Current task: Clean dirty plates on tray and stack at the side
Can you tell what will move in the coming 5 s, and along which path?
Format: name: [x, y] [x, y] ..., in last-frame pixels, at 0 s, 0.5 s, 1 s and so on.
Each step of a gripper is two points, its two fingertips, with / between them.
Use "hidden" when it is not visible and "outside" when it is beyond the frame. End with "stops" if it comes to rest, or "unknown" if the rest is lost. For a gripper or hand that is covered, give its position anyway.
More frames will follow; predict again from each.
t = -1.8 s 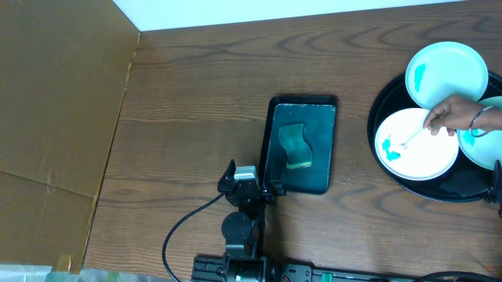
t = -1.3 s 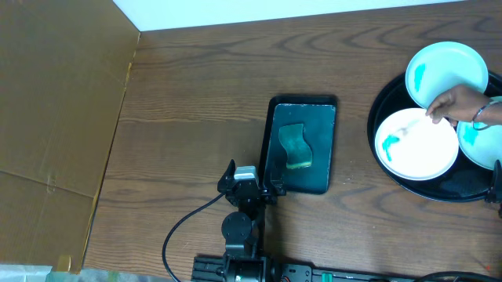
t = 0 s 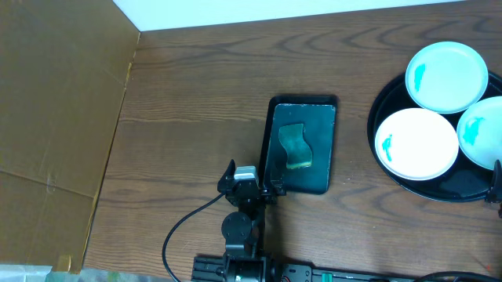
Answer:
left gripper: [232, 160]/[275, 161] [232, 160]/[275, 161] [232, 160]/[275, 161] [232, 160]/[275, 161] [232, 160]/[275, 161] [232, 160]/[275, 161] [232, 160]/[275, 161] [232, 160]/[275, 161] [241, 160]/[282, 161] [259, 155]/[294, 159] [256, 139]/[290, 149]

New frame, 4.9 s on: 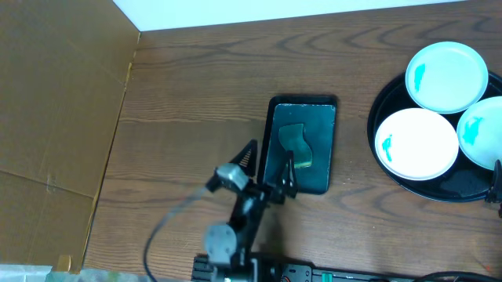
left gripper: [254, 140]/[290, 151] [260, 136]/[288, 144] [265, 133]/[290, 143] [274, 132]/[299, 141] [279, 133]/[304, 138] [283, 134]/[310, 135] [287, 137]/[305, 137] [289, 141]/[303, 141] [289, 144]/[304, 144] stops

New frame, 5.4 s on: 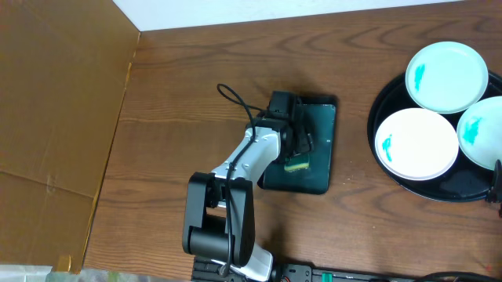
green sponge: [294, 148] [294, 144] [290, 132] [290, 135] [278, 113] [291, 134] [293, 156] [285, 124] [294, 122] [331, 109] [377, 107]
left gripper: [285, 144]/[308, 146] [287, 143]/[303, 144] [283, 132]/[298, 135] [283, 134]/[298, 137] [272, 113]/[286, 116] [284, 134]/[298, 136] [286, 154]/[301, 155] [278, 124]/[292, 127] [285, 121]/[298, 124] [320, 109]/[333, 115] [368, 106]/[380, 114]
right gripper: [497, 160]/[500, 161] [497, 160]/[500, 161] [497, 160]/[500, 161] [497, 160]/[500, 161] [497, 160]/[500, 161] [497, 160]/[500, 161] [499, 158]/[500, 161] [497, 156]/[500, 158] outside [471, 97]/[488, 125] [442, 104]/[451, 119]

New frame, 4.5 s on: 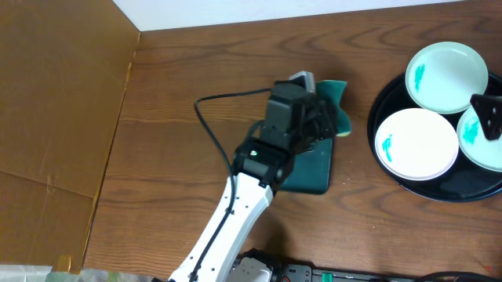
green sponge: [333, 108] [380, 107] [409, 122] [412, 128] [414, 130] [417, 135] [420, 141] [420, 142] [420, 143] [421, 143] [425, 144]
left gripper: [322, 108]/[335, 114] [371, 106]/[383, 114] [402, 121]/[413, 131] [406, 126]/[417, 136] [408, 127]/[419, 137] [412, 131]/[423, 141] [416, 136]/[427, 146] [415, 137]/[427, 147] [414, 138]/[426, 147] [414, 139]/[426, 149] [418, 139]/[429, 150]
right gripper: [471, 97]/[488, 125] [440, 104]/[449, 118] [436, 119]/[446, 129] [438, 121]/[446, 131] [439, 123]/[447, 131] stops

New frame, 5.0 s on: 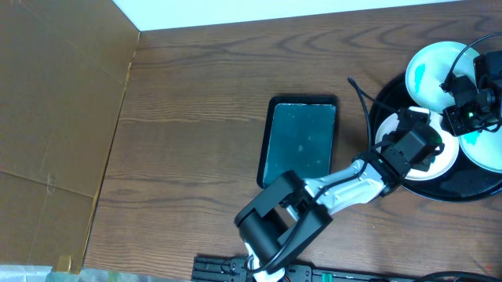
green sponge: [425, 144] [426, 143] [422, 141] [412, 139] [402, 136] [385, 124] [385, 110] [385, 113] [385, 116] [391, 118] [400, 121]
white plate: [417, 144] [415, 142] [414, 140] [413, 139] [412, 137] stops
light green plate: [446, 78] [451, 78] [455, 79] [458, 79] [461, 80] [469, 83] [469, 83] [471, 84] stops
light green plate: [499, 136] [498, 141] [498, 145] [497, 148] [497, 151] [490, 160] [492, 160] [491, 162] [489, 163] stops
left gripper: [418, 139]/[429, 150] [417, 138]/[428, 149] [413, 137]/[425, 147] [406, 135]/[417, 144] [398, 133]/[410, 142] [380, 122]/[393, 129] [378, 110]/[391, 116] [379, 112]/[392, 118] [379, 114]/[393, 120] [384, 116]/[397, 123] [390, 118]/[402, 126]

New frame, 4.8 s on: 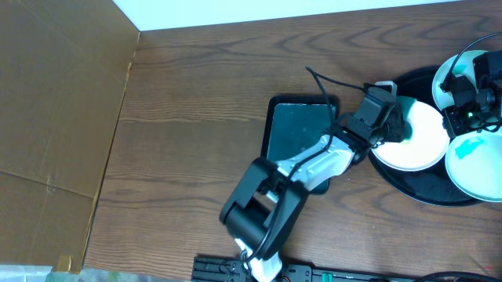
green sponge: [401, 120] [400, 122] [391, 116] [384, 89] [403, 120] [398, 116] [376, 99] [365, 92] [384, 108] [399, 118] [375, 100]
light green plate: [473, 86] [475, 88] [477, 89] [478, 91] [478, 91] [481, 95] [482, 97] [482, 98] [482, 98] [483, 100] [484, 102]
light green plate: [489, 164] [487, 166] [485, 168] [487, 170] [487, 170] [481, 174] [482, 175] [482, 175] [483, 175] [482, 176] [480, 178]
left gripper: [391, 118]/[402, 125] [389, 120]/[402, 127] [379, 114]/[391, 121] [373, 92]/[386, 98] [390, 118]/[401, 126] [386, 114]/[397, 122] [368, 98]/[381, 104] [358, 91]/[372, 97] [373, 107]/[385, 114] [386, 116]/[397, 124] [364, 100]/[377, 107]

